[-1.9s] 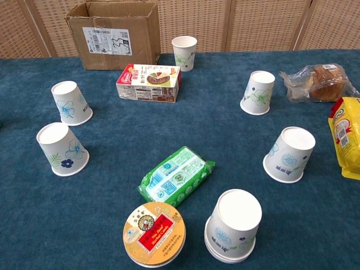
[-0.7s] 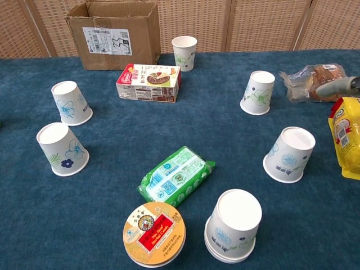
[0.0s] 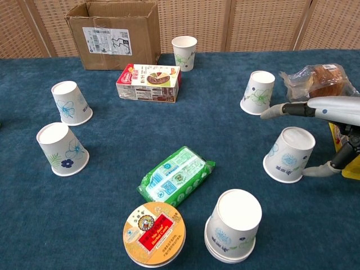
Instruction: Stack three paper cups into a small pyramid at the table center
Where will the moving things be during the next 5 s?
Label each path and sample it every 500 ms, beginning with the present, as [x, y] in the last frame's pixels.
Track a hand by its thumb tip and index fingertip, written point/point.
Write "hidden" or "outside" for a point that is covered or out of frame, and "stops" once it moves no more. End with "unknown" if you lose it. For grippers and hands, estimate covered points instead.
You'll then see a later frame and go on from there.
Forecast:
white paper cup with round blue flower: [289, 155] [291, 157] [286, 146] [242, 125] [190, 125] [149, 122] [145, 121] stops
right robot hand: [303, 172]/[262, 116] [297, 159]/[272, 133] [289, 146]/[271, 127] [239, 124]/[224, 107] [182, 125]/[168, 110] [138, 123]/[126, 109] [133, 122]/[123, 109] [136, 114]/[109, 73] [192, 98]/[167, 57] [241, 91]/[218, 52] [263, 98]/[243, 61]

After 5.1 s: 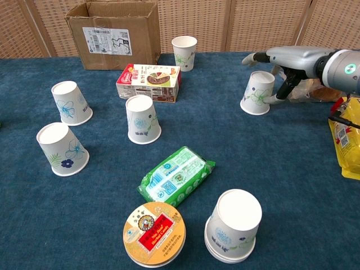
white paper cup with green flower: [258, 93] [258, 92] [254, 90] [225, 105] [194, 107] [186, 110] [181, 110] [186, 115] stops
right robot hand: [262, 100]/[243, 63] [263, 93]/[246, 71] [251, 82]/[242, 71] [230, 100]/[210, 84] [199, 103]/[179, 86] [189, 105]/[172, 89] [184, 106]/[167, 90] [188, 113]/[171, 94] [192, 111]/[168, 78] [209, 102]/[187, 57] [310, 67]/[292, 10]

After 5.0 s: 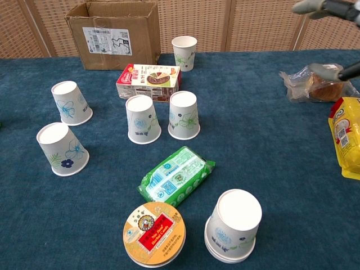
white paper cup with fern and navy flower: [62, 150] [62, 150] [62, 150] [62, 150] [62, 150] [62, 150] [63, 147] [63, 135] [81, 80] [127, 55] [151, 73]
left robot hand: outside outside outside [0, 160]/[27, 100] [18, 164]/[56, 105] [36, 161]/[68, 108] [47, 156]/[71, 120] [50, 143]/[69, 111] [70, 87]/[78, 51] [117, 62]/[124, 27] [143, 80]/[148, 46]

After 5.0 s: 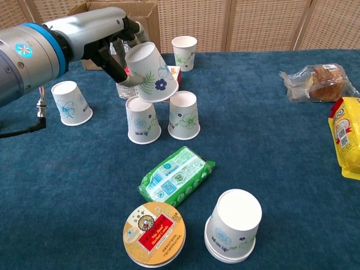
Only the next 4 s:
white paper cup with fern and navy flower: [151, 73] [156, 78] [159, 81] [161, 83] stops
left robot hand: [143, 80]/[148, 46] [148, 85]/[153, 52] [151, 87]/[156, 54] [151, 90]/[160, 53] [110, 72]/[124, 16] [34, 65]/[45, 0] outside outside outside

